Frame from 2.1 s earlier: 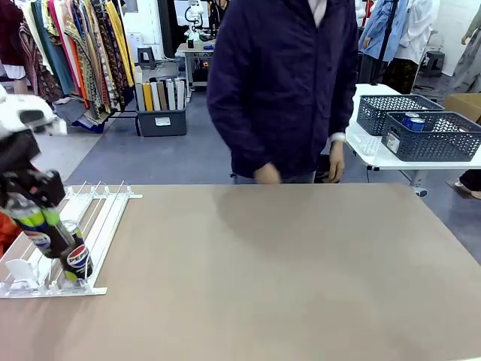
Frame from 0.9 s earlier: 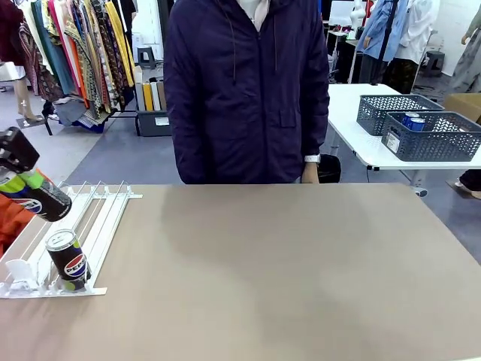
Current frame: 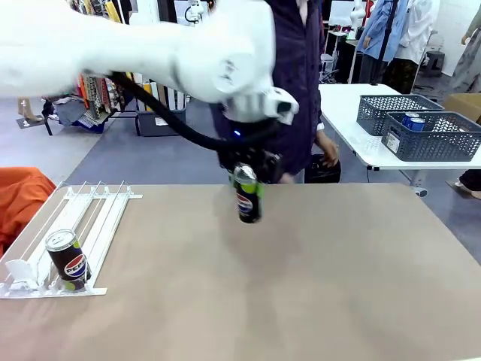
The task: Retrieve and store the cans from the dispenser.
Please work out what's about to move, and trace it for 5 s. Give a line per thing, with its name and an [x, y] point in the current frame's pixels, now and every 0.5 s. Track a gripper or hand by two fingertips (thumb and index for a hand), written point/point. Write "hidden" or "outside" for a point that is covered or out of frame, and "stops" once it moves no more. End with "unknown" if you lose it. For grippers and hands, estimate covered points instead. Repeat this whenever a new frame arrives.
black Pepsi can: [247, 193] [265, 216] [258, 222] [254, 225] [252, 232] stops
gray plastic basket: [399, 115] [399, 115] [410, 104] [438, 76] [410, 157] [387, 218] [387, 230] stops
hand on the left: [293, 183]/[289, 191] [375, 114]/[377, 120] [390, 102]/[396, 106] [406, 81]/[414, 87] [348, 129]/[351, 144] [326, 166]/[325, 186] [293, 172]/[291, 184] [242, 180]/[238, 187] [235, 183]/[230, 191] [242, 180]/[238, 189] [268, 178]/[263, 184]
hand on the right: [325, 161]/[328, 166] [350, 96]/[359, 92] outside [399, 67]/[410, 63] [385, 123]/[397, 121] [380, 171]/[394, 167] [346, 174]/[356, 175] [313, 181]/[318, 185] [327, 178]/[331, 184] [319, 180]/[324, 184] [308, 181]/[313, 187]
robot's left gripper: [261, 196]/[239, 187] [276, 219]/[257, 207] [265, 228]/[250, 214] [263, 228]/[247, 216] [264, 228]/[245, 216] [271, 226]/[243, 210] [262, 180]/[230, 170] [127, 138]/[100, 150] outside [8, 161]/[3, 195] [5, 162]/outside

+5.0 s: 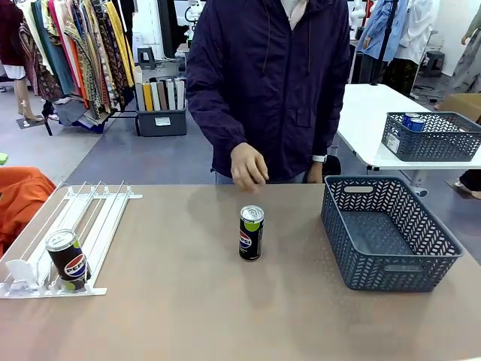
black Pepsi can: [252, 233] [305, 220] [358, 207] [379, 202] stops
black Pepsi can: [69, 260] [69, 260] [69, 260] [69, 260] [69, 260] [69, 260] [69, 260] [69, 260] [66, 254] [59, 238] [37, 217]
hand on the left: [268, 178]/[263, 184] [322, 179]/[318, 188] [376, 179]/[373, 191] [389, 182]/[380, 200] [301, 158]/[296, 168] [233, 183]/[228, 192] [231, 183]/[227, 191] [230, 182]/[226, 190] [223, 182]/[218, 191] [207, 184]/[201, 193] [200, 184]/[195, 193]
hand on the right: [308, 181]/[313, 187] [304, 181]/[309, 185] [301, 180]/[305, 183] [300, 179]/[305, 183] [310, 181]/[315, 186] [316, 182]/[321, 187] [316, 182]/[321, 187] [316, 182]/[321, 187] [308, 182]/[313, 188] [289, 183]/[295, 190] [289, 183]/[295, 190]
robot's left gripper: [5, 162]/outside [7, 164]/outside [10, 193]/outside [69, 213]/[19, 220] [83, 221]/[39, 229] [88, 241]/[44, 249] [87, 250]/[42, 257] [83, 251]/[52, 257] [82, 251]/[52, 257] [69, 225]/[37, 231] [49, 210]/[13, 216]

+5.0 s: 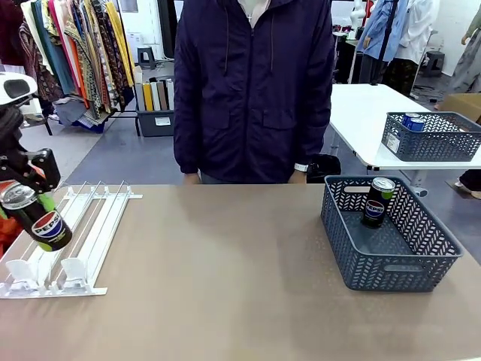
black Pepsi can: [37, 217] [38, 226] [120, 201] [189, 212] [241, 227] [238, 224] [238, 229] [238, 229] [238, 229] [265, 218] [346, 180]
hand on the left: [200, 184]/[195, 193] [204, 185]/[199, 194] [209, 186]/[205, 195] [211, 186]/[207, 195] [212, 186]/[207, 195] [212, 186]/[207, 195] [215, 187]/[210, 195] [231, 190]/[221, 198] [247, 194]/[232, 201] [274, 197]/[265, 219] [357, 158]/[353, 179]
hand on the right: [289, 183]/[295, 190] [289, 183]/[295, 190] [295, 183]/[301, 190] [298, 183]/[303, 190] [299, 183]/[304, 190] [298, 183]/[303, 190] [297, 183]/[303, 189] [296, 182]/[303, 189] [296, 182]/[302, 188] [298, 180]/[303, 185] [301, 180]/[306, 183]
robot's left gripper: [49, 210]/[13, 216] [50, 217]/[14, 223] [117, 192]/[88, 194] [236, 214]/[214, 208] [251, 222]/[230, 215] [251, 221]/[229, 215] [258, 215]/[226, 206] [215, 177]/[181, 180] [63, 152]/[50, 183] outside outside

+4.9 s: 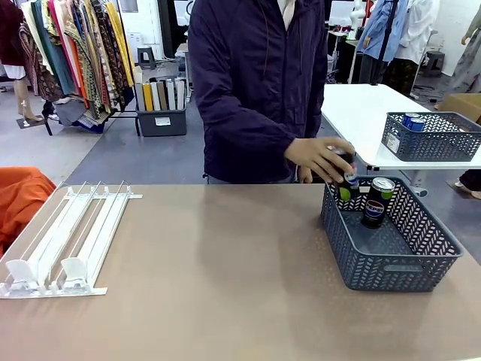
black Pepsi can: [378, 202] [378, 202] [378, 202] [378, 202] [378, 202] [378, 202] [367, 184] [354, 160] [374, 102] [367, 97] hidden
black Pepsi can: [345, 174] [352, 203] [352, 203] [352, 203] [352, 203] [352, 203] [347, 186] [340, 164] [370, 104] [369, 100] hidden
gray plastic basket: [389, 232] [389, 232] [389, 232] [389, 232] [389, 232] [389, 232] [384, 209] [378, 180] [408, 103] [395, 98] [394, 114]
hand on the left: [353, 150]/[352, 171] [371, 191]/[357, 208] [290, 159]/[286, 168] [232, 180]/[227, 187] [238, 182]/[233, 190] [283, 166]/[281, 174] [306, 157]/[309, 168] [322, 148]/[333, 163] [386, 95]/[387, 107] [391, 95]/[390, 103] [383, 114]/[379, 122]
hand on the right: [301, 180]/[306, 183] [302, 180]/[307, 185] [311, 181]/[316, 187] [322, 180]/[326, 187] [323, 180]/[328, 187] [360, 174]/[365, 180] [356, 156]/[366, 159] [340, 135]/[357, 136] [350, 83]/[367, 80] outside outside

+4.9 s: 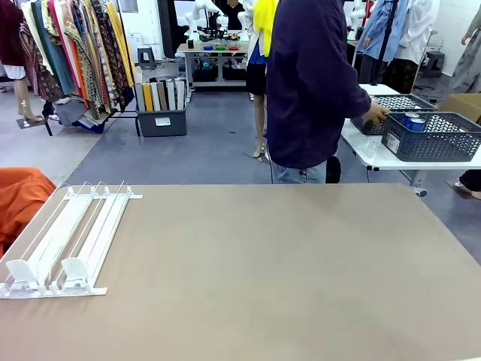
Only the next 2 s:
gray plastic basket: [392, 114] [403, 115] stops
hand on the left: [389, 111]/[386, 118] [356, 129]/[352, 136] [252, 183]/[247, 191] [194, 183]/[189, 192] [200, 186]/[195, 194]
hand on the right: outside [348, 114]/[354, 103] [311, 178]/[316, 182] [286, 183]/[292, 188] [293, 184]/[298, 191]

